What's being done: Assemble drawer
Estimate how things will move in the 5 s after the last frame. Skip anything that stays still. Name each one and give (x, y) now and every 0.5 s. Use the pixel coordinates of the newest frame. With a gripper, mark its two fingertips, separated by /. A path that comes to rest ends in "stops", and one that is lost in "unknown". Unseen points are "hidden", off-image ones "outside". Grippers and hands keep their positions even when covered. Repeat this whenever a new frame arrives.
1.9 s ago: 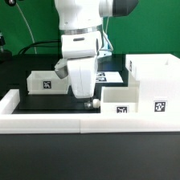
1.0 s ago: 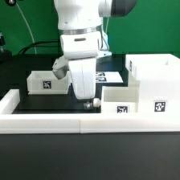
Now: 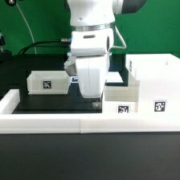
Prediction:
white drawer with knob: (122, 102) (123, 102) (124, 102) (125, 102) (132, 102) (138, 102) (138, 102) (140, 102) (144, 102) (146, 102) (146, 102)
gripper: (98, 107)/(101, 95) (97, 107)/(101, 96) (98, 108)/(98, 96) (100, 109)/(99, 97) (110, 109)/(106, 97) (102, 109)/(98, 96) (95, 107)/(93, 94) (111, 106)/(109, 94) (116, 106)/(115, 93) (91, 102)/(92, 90) (63, 81)/(67, 72)

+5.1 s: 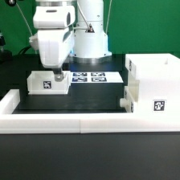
white drawer with knob: (49, 82) (49, 82) (49, 82) (49, 82) (49, 82) (49, 82) (49, 82) (49, 82) (52, 83) (53, 83) (54, 78)
gripper: (58, 79)/(63, 71) (57, 80)/(67, 71) (48, 73)/(70, 69) (49, 71)/(74, 68) (53, 73)/(78, 70) (58, 81)/(81, 79) (56, 85)/(79, 84) (56, 85)/(80, 84) (68, 85)/(72, 85) (69, 85)/(71, 85) (71, 81)/(73, 81)

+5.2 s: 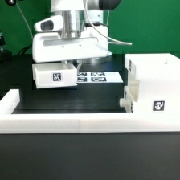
white drawer with knob: (55, 75) (71, 72) (79, 71) (85, 71) (91, 73) (97, 77) (101, 79) (103, 81) (105, 82) (108, 82) (111, 83)
gripper: (71, 75)/(73, 75) (89, 71)/(90, 71) (94, 70)/(96, 69) (93, 70)/(95, 70) (95, 72)/(96, 72) (94, 74)/(94, 73) (98, 77)/(98, 76) (99, 79)/(99, 79) (101, 79)/(101, 79) (103, 80)/(103, 79) (106, 81)/(106, 81)

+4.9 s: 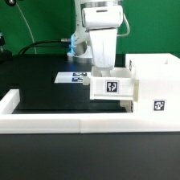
white drawer with knob: (111, 84) (112, 83) (113, 84) (113, 84) (115, 85) (116, 86) (119, 85) (124, 85) stops
gripper: (106, 81)/(106, 81) (106, 81)/(106, 81) (106, 82)/(106, 81) (106, 82)/(106, 81) (107, 83)/(107, 82) (107, 84)/(107, 83) (112, 83)/(112, 82) (116, 83)/(115, 81) (115, 75)/(112, 70) (95, 62)/(93, 59) (75, 76)/(74, 70)

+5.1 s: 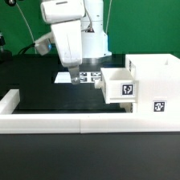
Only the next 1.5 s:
white drawer with knob: (124, 85) (129, 85) (135, 85) (143, 85)
gripper: (75, 82)/(74, 75) (88, 88)/(88, 80) (101, 91)/(100, 81) (113, 90)/(112, 80)

